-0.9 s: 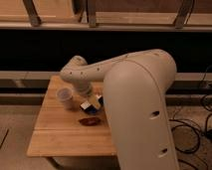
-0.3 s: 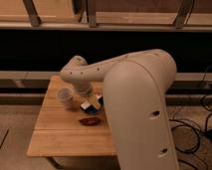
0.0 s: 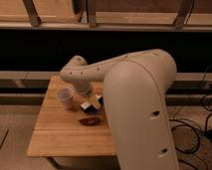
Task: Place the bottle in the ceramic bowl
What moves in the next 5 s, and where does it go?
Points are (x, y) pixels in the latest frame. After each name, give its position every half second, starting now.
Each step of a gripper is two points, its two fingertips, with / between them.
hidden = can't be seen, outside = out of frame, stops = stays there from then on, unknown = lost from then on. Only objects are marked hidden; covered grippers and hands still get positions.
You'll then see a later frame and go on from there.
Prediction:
robot's right gripper: (97, 109)/(82, 97) (97, 109)/(82, 97) (97, 109)/(82, 97) (100, 97)/(88, 81) (108, 89)/(98, 72) (106, 88)/(97, 71) (105, 92)/(99, 74) (108, 98)/(104, 81) (109, 101)/(106, 85) (108, 96)/(107, 88) (108, 90)/(108, 89)

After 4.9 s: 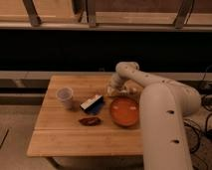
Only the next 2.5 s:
small clear bottle with white label: (122, 91) (127, 88) (132, 86) (134, 92) (136, 98) (138, 101)
robot's right gripper: (108, 91)/(108, 90) (110, 84)/(110, 83) (120, 87)/(120, 86) (121, 100)/(121, 98) (122, 107)/(120, 94) (123, 110)/(120, 90)

